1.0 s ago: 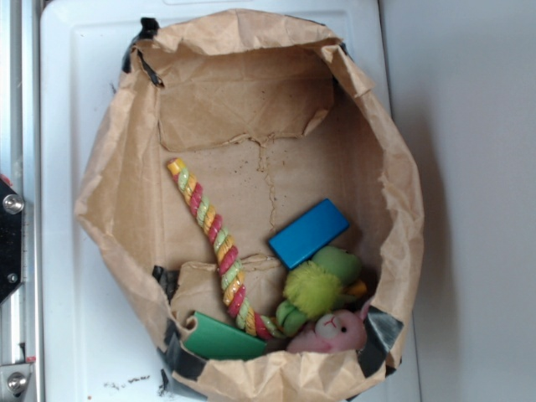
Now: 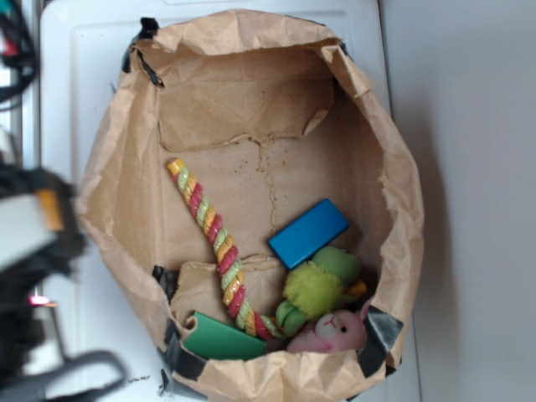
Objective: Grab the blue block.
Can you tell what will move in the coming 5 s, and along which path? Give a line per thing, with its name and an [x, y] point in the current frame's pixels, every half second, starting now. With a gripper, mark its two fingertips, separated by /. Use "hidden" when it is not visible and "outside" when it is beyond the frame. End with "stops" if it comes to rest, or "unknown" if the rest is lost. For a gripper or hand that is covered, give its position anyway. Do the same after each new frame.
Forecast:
black robot gripper: outside outside [230, 188]/[260, 293] [246, 179]/[277, 282] [272, 163]/[306, 264] [279, 167]/[313, 260] [301, 176]/[336, 252] [325, 184]/[359, 250] [327, 184]/[360, 250] [333, 185]/[365, 250] [339, 186]/[370, 250]

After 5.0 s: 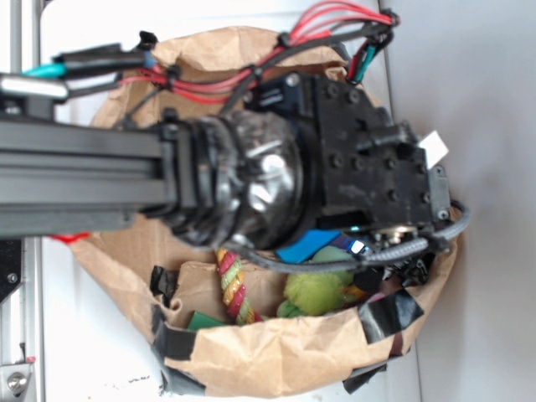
blue block: [313, 233] [311, 232] [307, 231] [302, 228] [289, 222] hidden hidden [277, 208] [256, 193] [235, 177] [223, 168]
green plush toy: [318, 286] [316, 287] [314, 289] [309, 291] [298, 300] stops
black robot gripper: [339, 186]/[370, 250] [322, 188]/[353, 250] [308, 190]/[339, 250] [297, 191]/[328, 248] [284, 193]/[312, 242] [283, 197]/[305, 237] [290, 191]/[315, 234] [284, 177]/[310, 225] [266, 162]/[290, 212] [248, 147]/[269, 200] [237, 138]/[257, 193]

